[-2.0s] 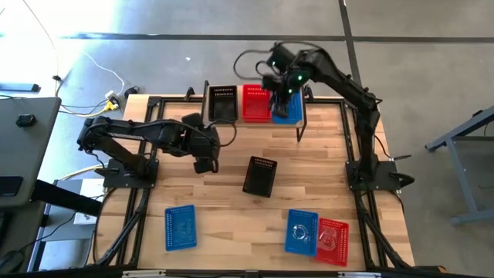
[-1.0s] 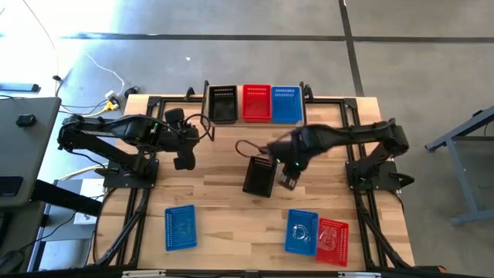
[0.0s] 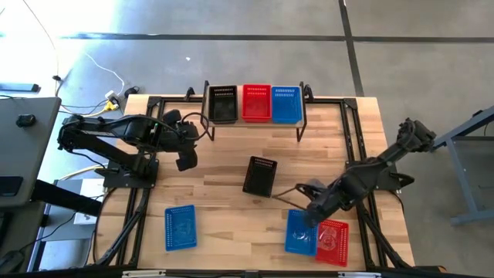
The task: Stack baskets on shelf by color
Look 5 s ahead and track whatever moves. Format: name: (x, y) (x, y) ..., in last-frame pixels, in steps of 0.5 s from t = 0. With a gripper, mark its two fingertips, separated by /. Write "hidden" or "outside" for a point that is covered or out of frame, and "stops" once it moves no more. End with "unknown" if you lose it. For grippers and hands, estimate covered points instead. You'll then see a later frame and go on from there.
blue plastic basket: (302, 232) (302, 232) (302, 232) (302, 232) (302, 232) (294, 226) (285, 204) (280, 157) (284, 113) (293, 86) (288, 96)
robot's right gripper: (310, 213)/(313, 210) (308, 237)/(309, 232) (305, 253)/(305, 244) (304, 260)/(303, 251) (305, 259)/(305, 253) (299, 250)/(299, 250) (291, 220)/(291, 220) (284, 173)/(284, 173) (290, 135)/(290, 135) (298, 109)/(298, 109) (294, 115)/(294, 115)

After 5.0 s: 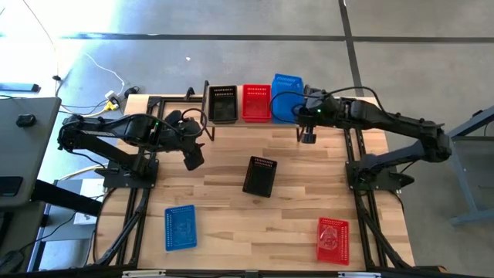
robot's left gripper: (199, 134)/(204, 144) (199, 135)/(204, 145) (199, 136)/(204, 146) (199, 136)/(204, 147) (207, 140)/(213, 149) (232, 154)/(233, 166) (246, 171)/(244, 183) (254, 185)/(251, 196) (253, 191)/(250, 201) (250, 191)/(249, 196) (245, 196)/(245, 197)
robot's right gripper: (294, 115)/(294, 115) (296, 115)/(296, 115) (296, 117)/(296, 117) (295, 119)/(296, 115) (291, 111)/(293, 106) (288, 108)/(291, 104) (288, 108)/(292, 104) (288, 113)/(291, 109) stops

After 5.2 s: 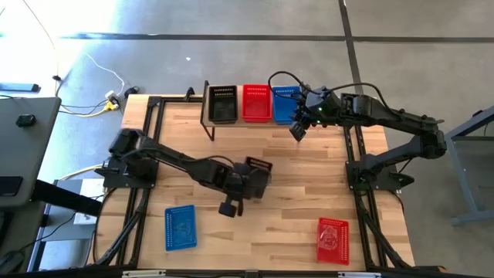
black plastic basket: (254, 178) (239, 144) (226, 115) (217, 93) (222, 97) (223, 100) stops
robot's left gripper: (244, 194)/(244, 194) (231, 163)/(231, 163) (217, 129)/(217, 129) (214, 114)/(214, 114) (218, 118)/(218, 118) (218, 116)/(218, 117) (219, 116)/(219, 121) (218, 110)/(219, 120) (220, 130)/(221, 139) (221, 143)/(222, 152) (221, 147)/(222, 157)
robot's right gripper: (289, 116)/(292, 112) (289, 116)/(293, 112) (289, 116)/(292, 112) (289, 116)/(293, 112) (290, 115)/(293, 111) (289, 116)/(293, 112) (288, 129)/(291, 125) (290, 166)/(293, 161) (305, 209)/(306, 204) (322, 241)/(323, 235) (330, 267)/(330, 256)

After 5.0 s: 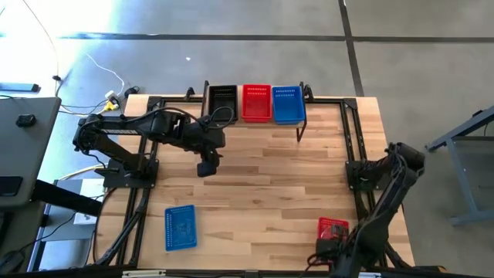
red plastic basket: (333, 241) (333, 241) (331, 240) (321, 233) (299, 213) (269, 182) (252, 146) (254, 97) (260, 90) (260, 94) (259, 98)
robot's left gripper: (221, 147)/(222, 157) (217, 147)/(218, 157) (217, 147)/(218, 157) (217, 147)/(218, 157) (212, 145)/(212, 155) (201, 135)/(201, 144) (200, 132)/(200, 141) stops
robot's right gripper: (330, 267)/(330, 256) (333, 271)/(333, 261) (336, 263)/(337, 257) (327, 257)/(327, 257) (303, 236)/(303, 236) (275, 203)/(275, 203) (259, 167)/(259, 167) (259, 120)/(259, 120) (267, 110)/(267, 110) (266, 115)/(266, 115) (265, 115)/(265, 115)

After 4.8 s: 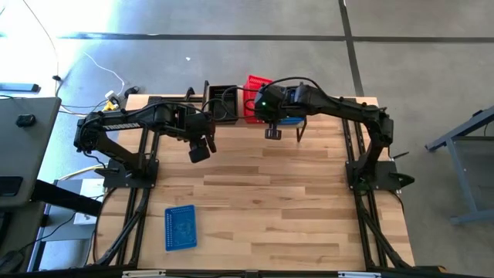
blue plastic basket: (181, 228) (181, 228) (181, 228) (181, 228) (181, 228) (181, 228) (181, 228) (181, 228) (181, 228) (182, 232) (202, 220)
robot's left gripper: (201, 132)/(204, 141) (201, 132)/(204, 141) (199, 132)/(202, 141) (197, 151)/(199, 160) (185, 175)/(185, 185) (167, 196)/(171, 204) (157, 208)/(164, 214) (160, 216)/(168, 219) (163, 219)/(171, 222) (172, 222)/(173, 222) (191, 213)/(191, 213)
robot's right gripper: (265, 116)/(265, 116) (266, 114)/(266, 112) (259, 118)/(259, 112) (258, 110)/(260, 105) (253, 125)/(256, 120) (254, 143)/(256, 137) (257, 153)/(258, 147) (257, 154)/(258, 148) (257, 154)/(258, 149) (258, 165)/(259, 159) (259, 185)/(259, 178)

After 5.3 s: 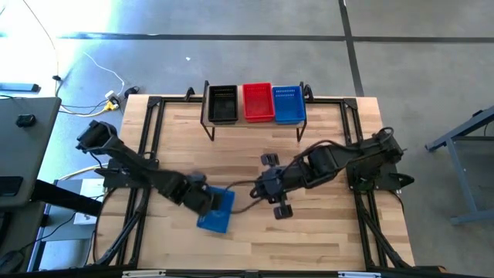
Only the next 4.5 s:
blue plastic basket: (216, 209) (230, 185) (237, 178) (242, 176) (246, 176) (248, 176) (252, 177) (259, 175) (261, 164) (258, 148)
robot's left gripper: (206, 199)/(206, 199) (220, 176)/(220, 176) (228, 169)/(228, 169) (233, 170)/(233, 170) (236, 170)/(236, 170) (236, 170)/(237, 170) (235, 170)/(240, 171) (236, 159)/(240, 161) (232, 144)/(235, 147) (228, 135)/(230, 140)
robot's right gripper: (259, 195)/(258, 188) (253, 204)/(250, 198) (243, 206)/(241, 200) (242, 200)/(241, 194) (249, 198)/(248, 193) (250, 196)/(250, 195) (257, 196)/(257, 196) (263, 192)/(263, 192) (263, 179)/(263, 179) (263, 165)/(263, 165)

